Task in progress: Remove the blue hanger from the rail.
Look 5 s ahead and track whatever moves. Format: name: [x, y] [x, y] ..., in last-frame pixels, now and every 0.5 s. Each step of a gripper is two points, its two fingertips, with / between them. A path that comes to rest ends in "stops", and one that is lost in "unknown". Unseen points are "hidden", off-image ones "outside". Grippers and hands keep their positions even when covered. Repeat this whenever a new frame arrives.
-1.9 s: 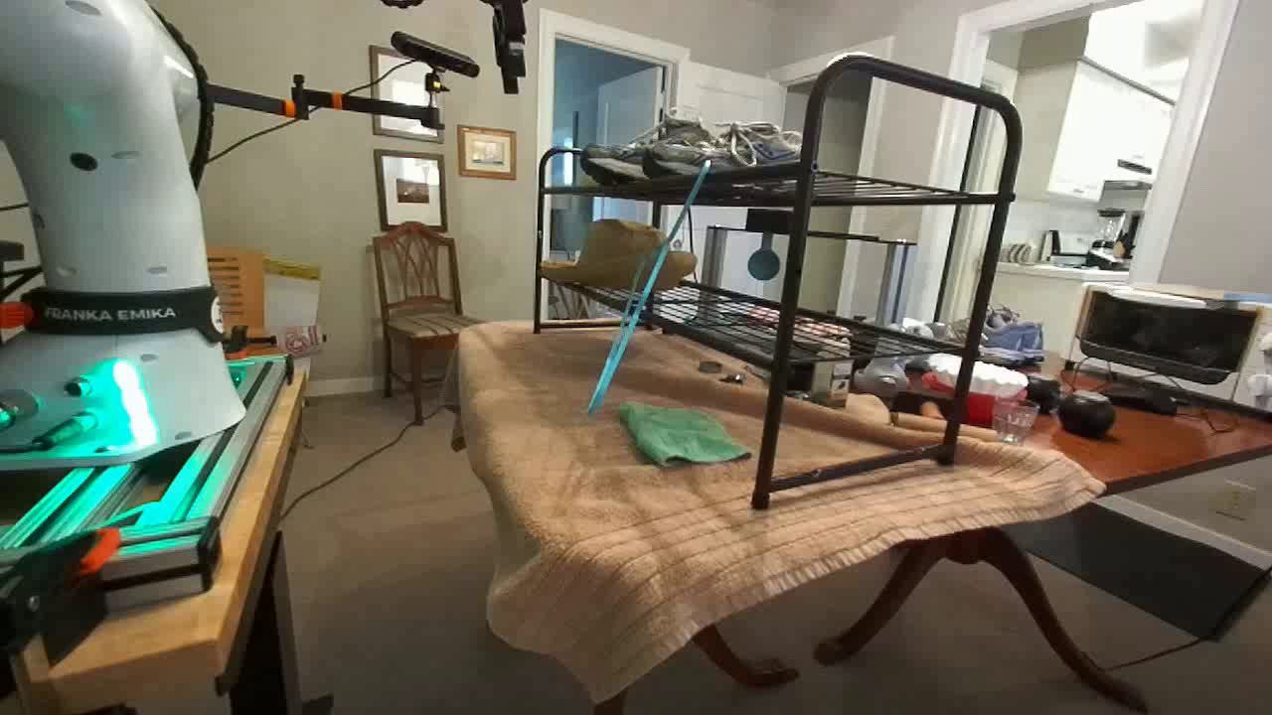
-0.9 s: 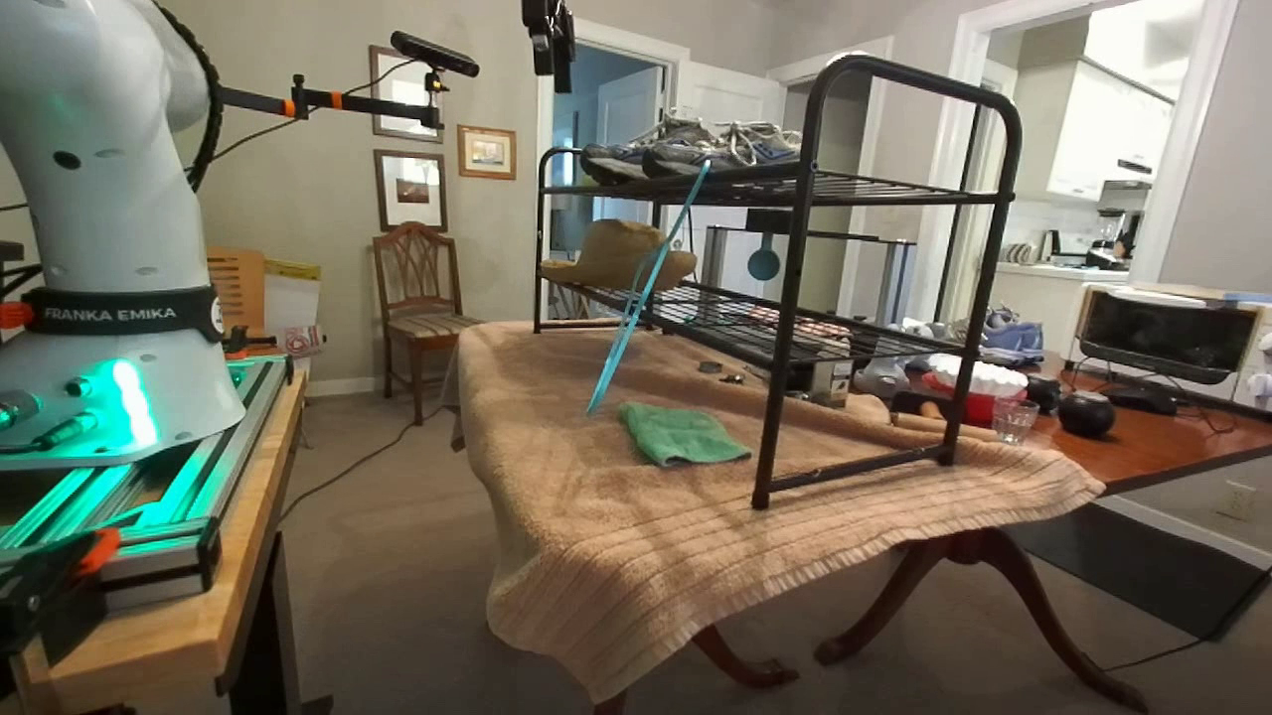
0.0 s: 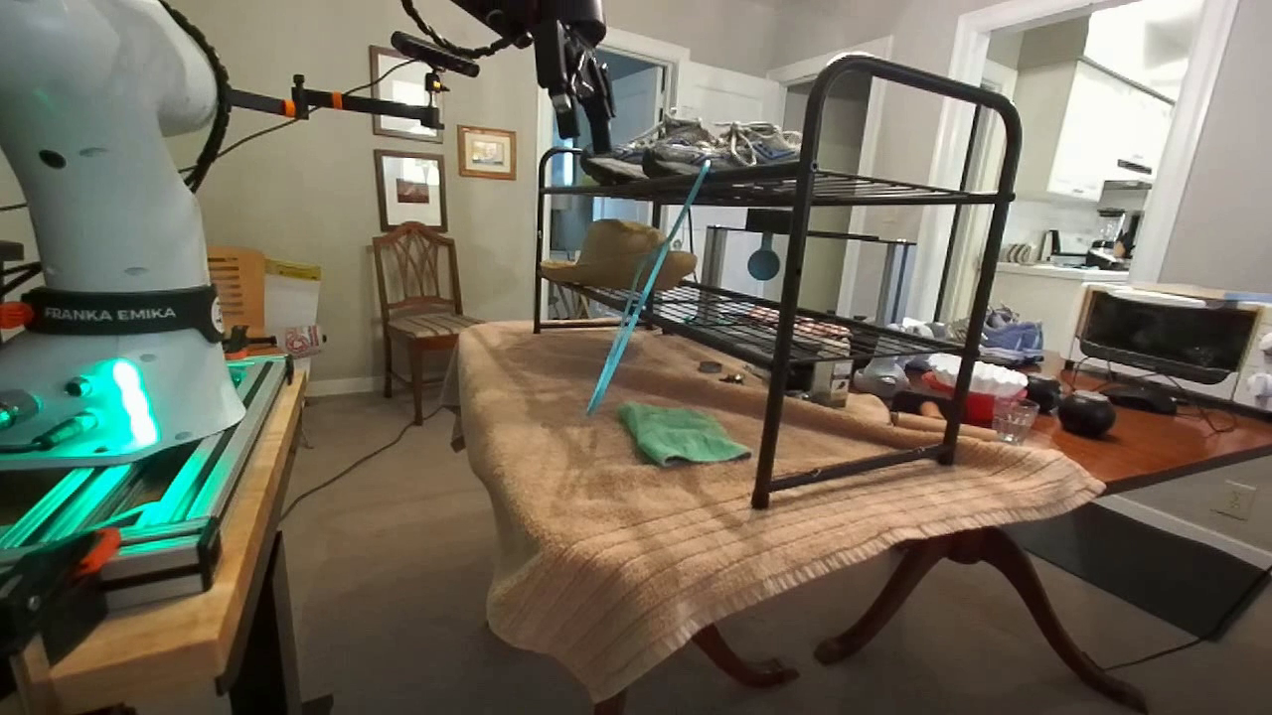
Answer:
gripper: [571, 138]/[602, 153] [553, 161]/[601, 181] [573, 158]/[620, 174] [623, 174]/[662, 178] [647, 193]/[676, 190] [658, 200]/[676, 202] [667, 204]/[678, 211] [672, 202]/[680, 210] [678, 196]/[686, 206] [685, 204]/[689, 211] [689, 208]/[694, 212]

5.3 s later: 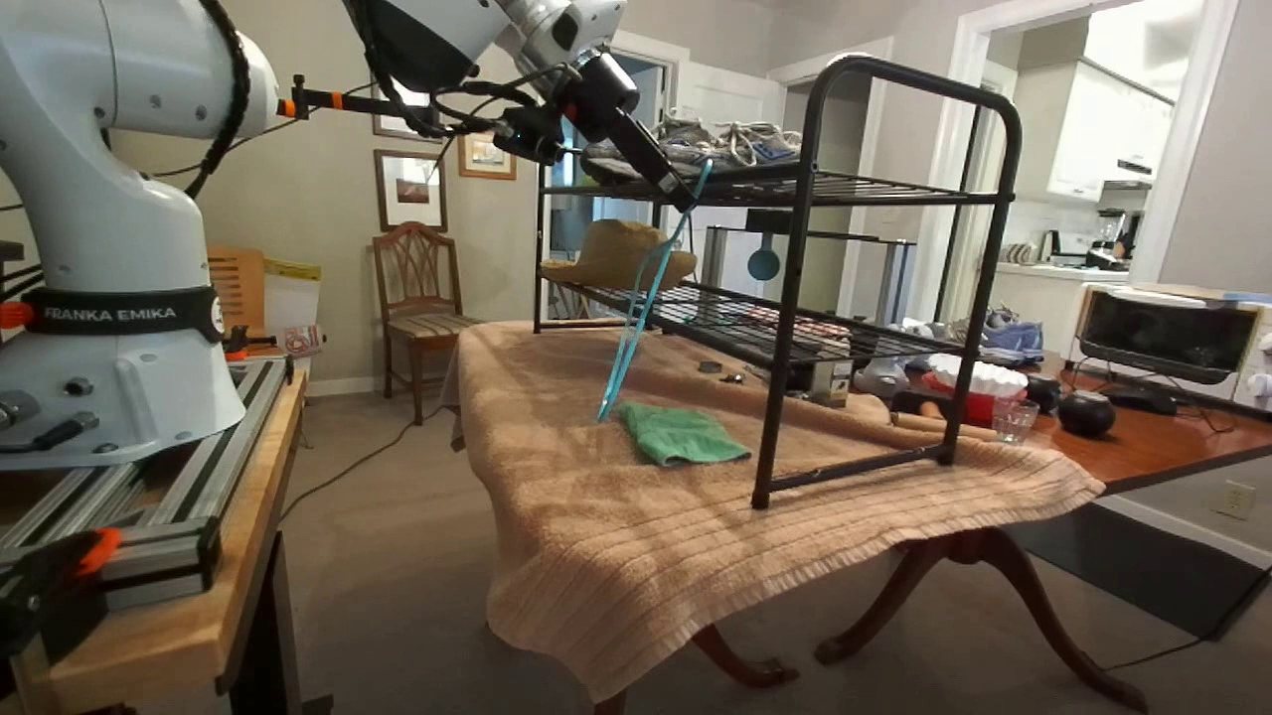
blue plastic hanger: [646, 300] [646, 298] [646, 297] [644, 296] [632, 298] [620, 300] [605, 322] [589, 343] [564, 381] [535, 424] [564, 425]
gripper: [691, 206]/[695, 208] [689, 211]/[693, 212] [694, 212]/[696, 212] [699, 207]/[700, 207] [701, 196]/[702, 196] [675, 204]/[677, 202] [661, 226]/[662, 224] [653, 248]/[654, 247] [639, 293]/[641, 293] [622, 352]/[624, 352] [651, 360]/[653, 359]

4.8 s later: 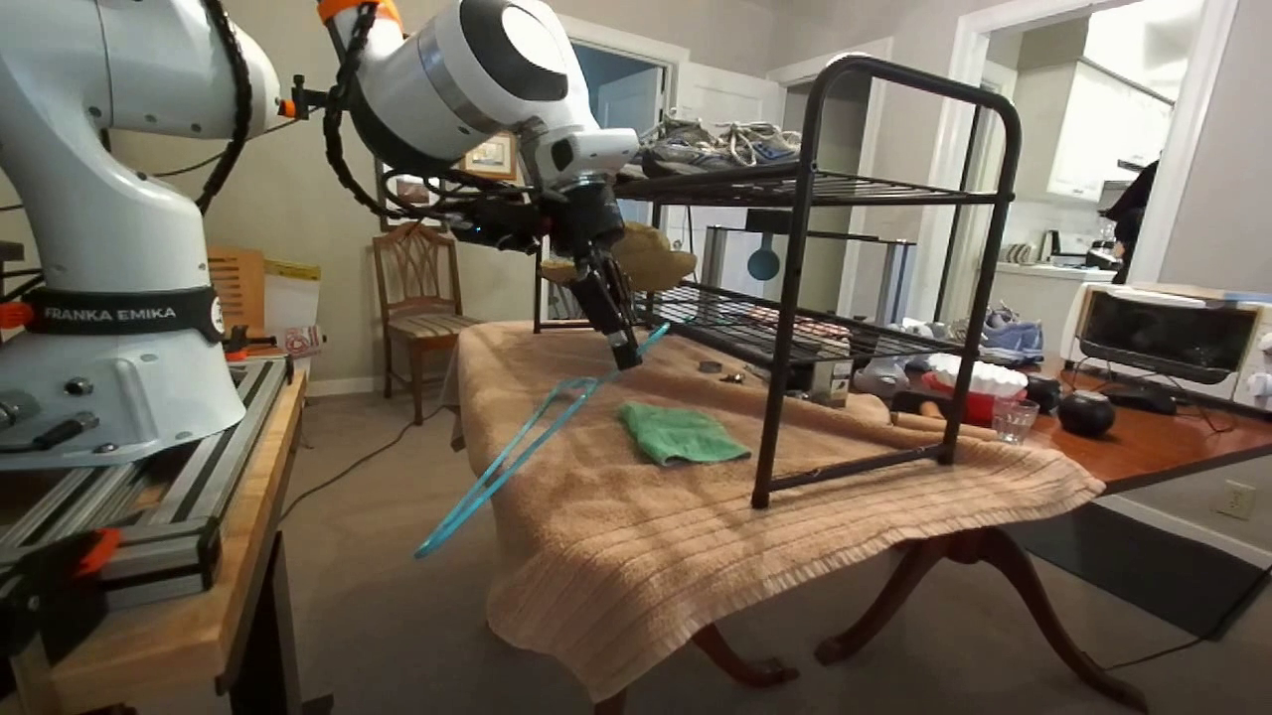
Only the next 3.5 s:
blue plastic hanger: [539, 435] [600, 411] [622, 401] [625, 421] stops
gripper: [631, 368]/[633, 367] [685, 340]/[687, 339] [707, 331]/[708, 330] [709, 333]/[712, 331] [709, 323]/[719, 314] [673, 304]/[681, 289] [626, 262]/[611, 261] [612, 222]/[589, 238]

